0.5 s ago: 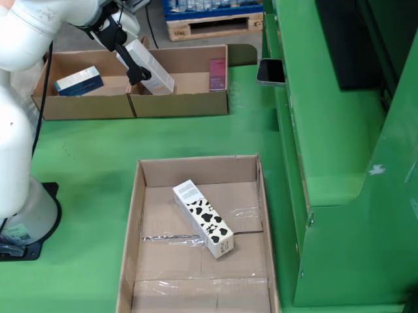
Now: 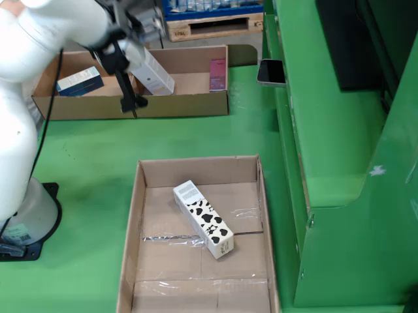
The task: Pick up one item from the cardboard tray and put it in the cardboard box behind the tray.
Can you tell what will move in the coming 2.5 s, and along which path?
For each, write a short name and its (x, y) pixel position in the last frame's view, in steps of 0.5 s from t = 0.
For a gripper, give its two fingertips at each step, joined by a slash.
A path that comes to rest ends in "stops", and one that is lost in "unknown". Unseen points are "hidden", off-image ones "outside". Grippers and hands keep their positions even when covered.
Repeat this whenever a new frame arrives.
robot's right gripper: (128, 34)/(140, 95) (137, 69)/(139, 130) (125, 77)/(129, 143) (84, 75)/(101, 146) (63, 93)/(72, 167) (56, 101)/(60, 174)

